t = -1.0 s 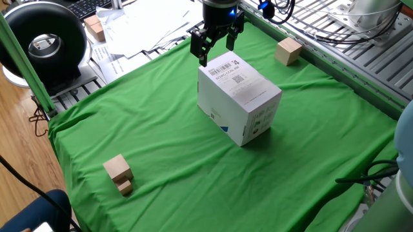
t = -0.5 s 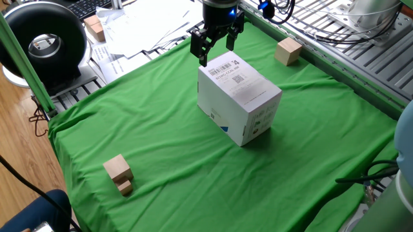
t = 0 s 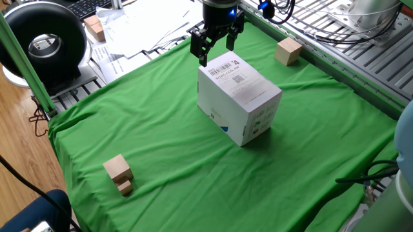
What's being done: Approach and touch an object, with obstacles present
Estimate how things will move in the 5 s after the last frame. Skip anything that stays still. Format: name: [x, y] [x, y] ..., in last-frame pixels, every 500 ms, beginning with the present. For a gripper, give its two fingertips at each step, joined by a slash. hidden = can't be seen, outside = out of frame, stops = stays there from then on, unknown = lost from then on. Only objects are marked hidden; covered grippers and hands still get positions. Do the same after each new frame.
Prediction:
gripper: [206, 63]/[230, 49] [220, 61]/[220, 61] [227, 68]/[228, 68] [229, 66]/[230, 66] [243, 57]/[243, 57] [263, 49]/[263, 48] [269, 46]/[269, 45] [268, 47]/[269, 47] [265, 50]/[265, 50] [267, 49]/[267, 49] [264, 48]/[264, 47]

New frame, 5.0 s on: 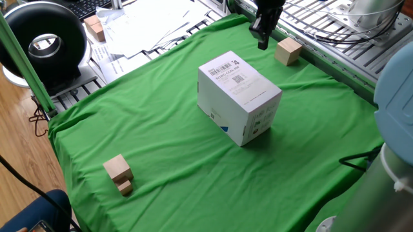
gripper: [264, 48]/[264, 47] [267, 44]/[267, 44] [276, 40]/[276, 39] [287, 47]/[287, 46] [295, 55]/[295, 55] [299, 58]/[299, 58] [300, 58]/[300, 58] [297, 54]/[297, 54] [295, 51]/[295, 50] [298, 49]/[298, 48] [296, 45]/[297, 45]

